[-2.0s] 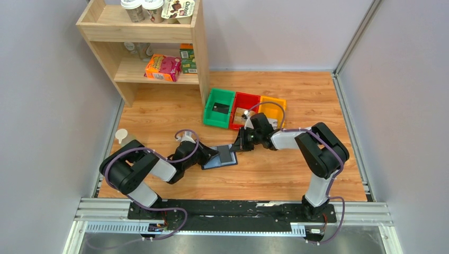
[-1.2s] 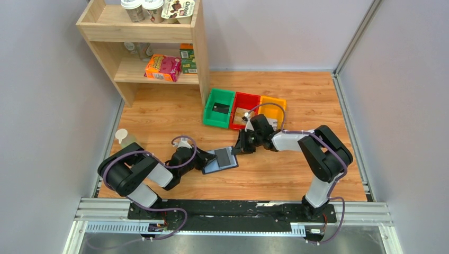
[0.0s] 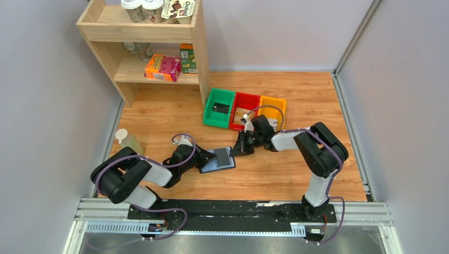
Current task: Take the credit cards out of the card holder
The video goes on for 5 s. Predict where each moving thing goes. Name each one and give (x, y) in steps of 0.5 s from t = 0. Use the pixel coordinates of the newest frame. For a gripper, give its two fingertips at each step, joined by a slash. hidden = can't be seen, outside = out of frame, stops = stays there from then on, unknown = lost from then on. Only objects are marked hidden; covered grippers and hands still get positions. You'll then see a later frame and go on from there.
black credit card: (222, 157) (223, 157) (224, 157) (223, 157) (221, 157) (215, 158) (208, 154) (207, 138) hidden (224, 131) (230, 132)
robot's left gripper: (216, 154)/(216, 154) (218, 154)/(219, 153) (224, 154)/(226, 153) (222, 155)/(222, 155) (220, 156)/(220, 155) (215, 156)/(215, 156) (205, 154)/(205, 154) (206, 139)/(206, 139) (213, 134)/(213, 134) (226, 129)/(226, 129) (229, 133)/(229, 133)
robot's right gripper: (230, 155)/(230, 155) (230, 155)/(230, 155) (230, 155)/(230, 155) (230, 155)/(230, 155) (230, 155)/(230, 155) (230, 155)/(230, 155) (234, 153)/(234, 153) (235, 136)/(244, 135) (236, 123)/(248, 125) (231, 124)/(240, 131) (231, 126)/(231, 126)

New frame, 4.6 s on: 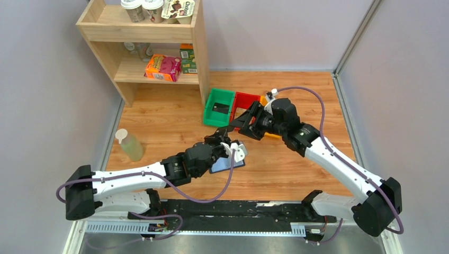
black credit card: (224, 131) (231, 132) (236, 132) (238, 128) (238, 126) (237, 126) (229, 120) (220, 112) (220, 113) stops
robot's left gripper: (227, 130)/(227, 130) (228, 132)/(229, 134) (200, 123)/(210, 130) (216, 130)/(222, 130) (225, 126)/(227, 126) (229, 125)/(229, 125) (224, 121)/(224, 121) (215, 108)/(215, 108) (218, 111)/(218, 111) (211, 114)/(216, 114) (205, 111)/(212, 110)
robot's right gripper: (231, 123)/(239, 130) (231, 126)/(231, 126) (241, 125)/(241, 125) (243, 121)/(243, 121) (242, 118)/(242, 118) (239, 119)/(239, 119) (239, 124)/(248, 127) (250, 131)/(265, 132) (255, 134)/(271, 133) (255, 137)/(272, 135) (249, 142)/(264, 141)

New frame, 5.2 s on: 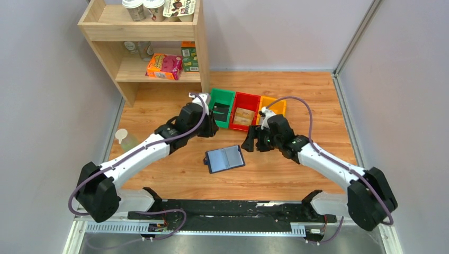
robot's left gripper: (213, 127)/(217, 127) (213, 151)/(215, 151) (209, 165)/(210, 165) (212, 165)/(212, 165) (211, 165)/(211, 165) (209, 166)/(209, 166) (208, 158)/(208, 158) (209, 156)/(211, 156) stops
robot's right gripper: (242, 147)/(255, 145) (233, 155)/(241, 154) (232, 159)/(239, 157) (227, 154)/(234, 153) (218, 159)/(225, 157) (219, 157)/(232, 154) (226, 145)/(236, 143) (221, 155)/(224, 154) (223, 160)/(223, 160) stops

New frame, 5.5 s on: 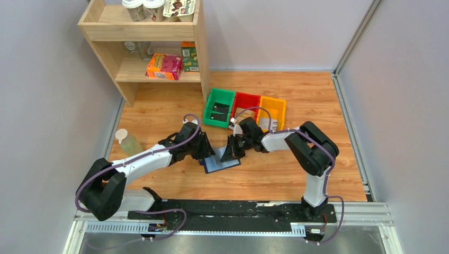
blue card holder: (221, 159) (221, 159) (222, 159) (226, 159) (226, 159) (229, 158) (233, 157) (234, 156) (234, 156) (234, 157) (230, 157)
second black credit card: (218, 156) (221, 154) (225, 153) (226, 153) (227, 154) (227, 155) (228, 156) (234, 152) (240, 152) (239, 152) (236, 153)
robot's left gripper: (211, 155)/(215, 154) (216, 152)/(219, 151) (215, 157)/(215, 157) (213, 154)/(217, 153) (215, 149)/(220, 148) (218, 155)/(220, 155) (216, 158)/(219, 158) (229, 143)/(233, 142) (227, 154)/(230, 154) (219, 156)/(221, 156) (220, 151)/(225, 151)
robot's right gripper: (222, 160)/(222, 160) (222, 160)/(222, 160) (222, 160)/(223, 160) (226, 159)/(228, 159) (227, 159)/(228, 159) (232, 156)/(236, 156) (235, 146)/(246, 144) (237, 146)/(248, 143) (243, 146)/(249, 145) (240, 151)/(243, 151) (241, 154)/(243, 154)

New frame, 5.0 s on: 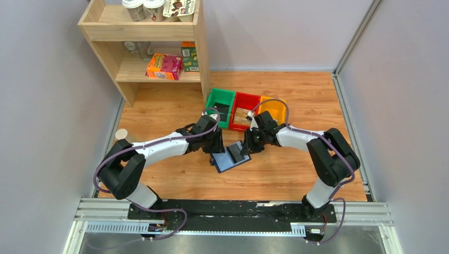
second black credit card: (236, 153) (236, 153) (236, 153) (234, 153) (231, 155) (226, 149) (221, 143) (221, 138) (227, 135) (232, 132) (235, 128)
robot's left gripper: (220, 151)/(225, 151) (226, 153)/(230, 151) (229, 151)/(231, 150) (230, 151)/(230, 151) (226, 153)/(226, 153) (217, 155)/(217, 155) (215, 145)/(215, 145) (219, 139)/(219, 139) (228, 135)/(228, 135) (234, 136)/(234, 136) (213, 122)/(224, 130)
robot's right gripper: (241, 154)/(243, 154) (240, 154)/(242, 154) (240, 154)/(242, 154) (240, 154)/(241, 154) (239, 154)/(240, 154) (239, 154)/(241, 154) (237, 142)/(249, 143) (236, 123)/(249, 130) (232, 124)/(241, 132) (232, 128)/(232, 128) (238, 124)/(238, 124)

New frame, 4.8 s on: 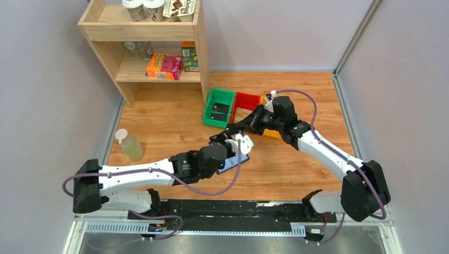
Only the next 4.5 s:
second black credit card: (235, 130) (236, 126) (237, 124) (237, 124) (231, 120) (222, 113) stops
robot's left gripper: (226, 130)/(232, 138) (203, 122)/(213, 124) (220, 122)/(225, 122) (226, 124)/(229, 123) (226, 119)/(226, 119) (211, 108)/(211, 108) (217, 105)/(217, 105) (206, 108)/(212, 106) (153, 108)/(168, 104) (127, 128)/(144, 124)
robot's right gripper: (236, 125)/(236, 125) (239, 121)/(239, 121) (239, 119)/(239, 119) (238, 119)/(238, 119) (238, 120)/(241, 125) (257, 123)/(270, 126) (274, 124)/(292, 125) (286, 124)/(306, 126) (318, 121)/(343, 128) (325, 128)/(349, 137)

